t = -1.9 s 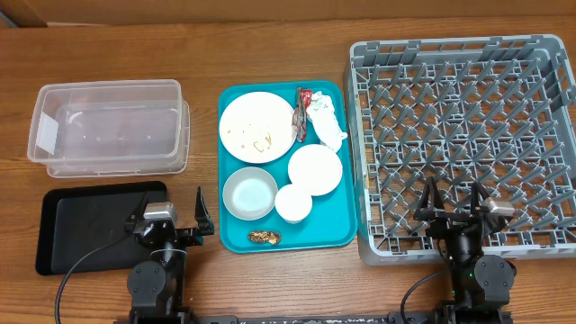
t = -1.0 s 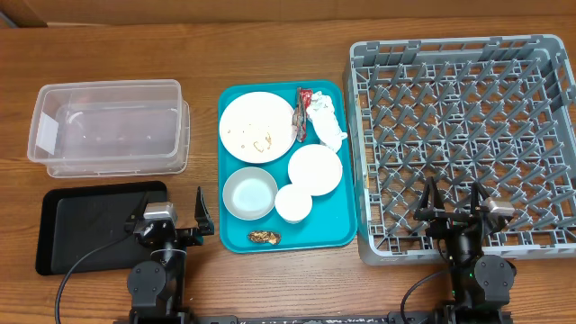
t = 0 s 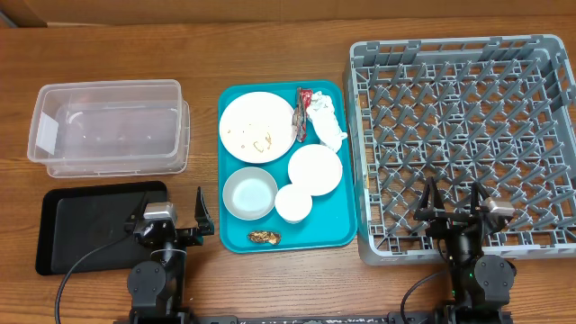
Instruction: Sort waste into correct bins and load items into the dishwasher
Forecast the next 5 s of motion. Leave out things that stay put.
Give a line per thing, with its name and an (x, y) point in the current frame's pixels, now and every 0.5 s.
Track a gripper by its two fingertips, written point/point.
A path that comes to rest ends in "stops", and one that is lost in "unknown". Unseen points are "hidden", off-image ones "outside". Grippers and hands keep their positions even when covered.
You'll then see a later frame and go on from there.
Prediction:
robot's left gripper: (149, 192)/(198, 188) (149, 192)/(198, 188) (149, 192)/(198, 188) (149, 192)/(198, 188) (149, 192)/(198, 188) (149, 192)/(198, 188) (167, 177)/(214, 186) (191, 172)/(232, 192) (216, 107)/(253, 120) (247, 107)/(295, 117) (267, 125)/(292, 131)

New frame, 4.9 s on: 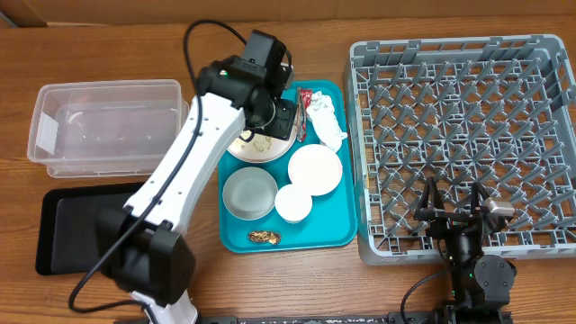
robot's left gripper: (265, 122)/(290, 127) (271, 145)/(290, 149) (270, 144)/(289, 150) (271, 145)/(289, 151) (274, 146)/(289, 152) (278, 147)/(293, 153) (281, 148)/(292, 152) (282, 150)/(290, 153) (285, 151)/(287, 152) stops

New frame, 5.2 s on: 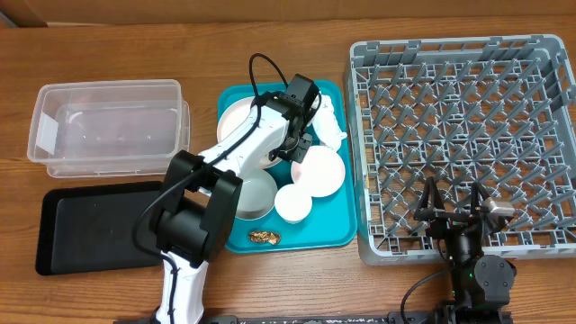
large white plate: (255, 132) (248, 134) (247, 123) (246, 112) (239, 97) (203, 109) (165, 115) (141, 154) (147, 175) (143, 191) (130, 191)
rice with food scraps: hidden hidden hidden (236, 117) (229, 108) (195, 121) hidden hidden hidden (140, 204) (128, 206)
robot's left gripper: (287, 151)/(288, 151) (283, 146)/(283, 146) (283, 136)/(283, 136) (279, 128)/(279, 128) (276, 106)/(276, 106) (247, 111)/(247, 111) (210, 108)/(210, 108) (182, 151)/(183, 151) (189, 165)/(190, 165) (183, 166)/(183, 166) (162, 159)/(162, 159)

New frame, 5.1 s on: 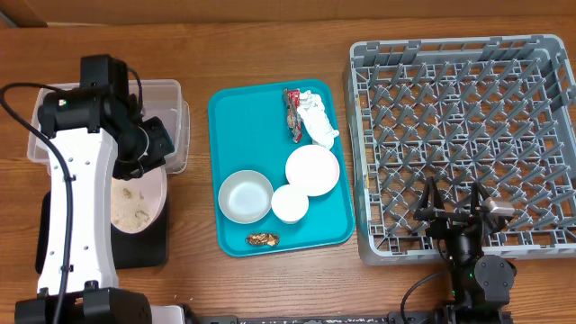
large white plate: (128, 191) (127, 201) (124, 201) (121, 202) (112, 205) (113, 201) (107, 202) (105, 197) (103, 195) (107, 203) (118, 190)
rice with food scraps: (126, 206) (126, 221) (124, 229) (121, 237) stops
robot's left gripper: (162, 161)/(162, 161) (150, 171)/(151, 171) (139, 169)/(139, 169) (123, 174)/(123, 173) (104, 178)/(104, 178) (105, 176)/(105, 176) (92, 183)/(92, 183) (89, 180)/(89, 180) (87, 181)/(87, 181) (92, 186)/(92, 186) (103, 187)/(103, 187)

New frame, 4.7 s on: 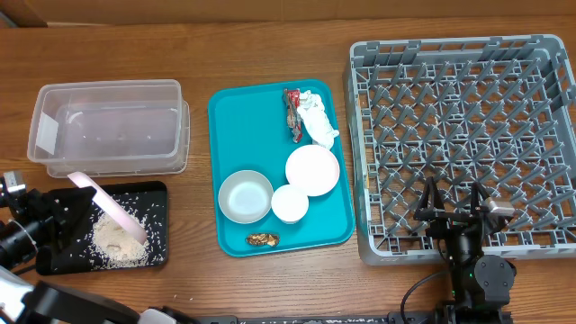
large white plate: (108, 207) (125, 179) (164, 150) (217, 119) (251, 107) (255, 121) stops
robot's left gripper: (94, 190)/(94, 190) (119, 175)/(119, 175) (214, 120)/(214, 120) (281, 106)/(281, 106) (287, 115)/(287, 115) (280, 117)/(295, 119) (247, 123)/(292, 131) (233, 201)/(283, 204) (239, 242)/(286, 240) (242, 224)/(288, 219) (238, 233)/(277, 230)

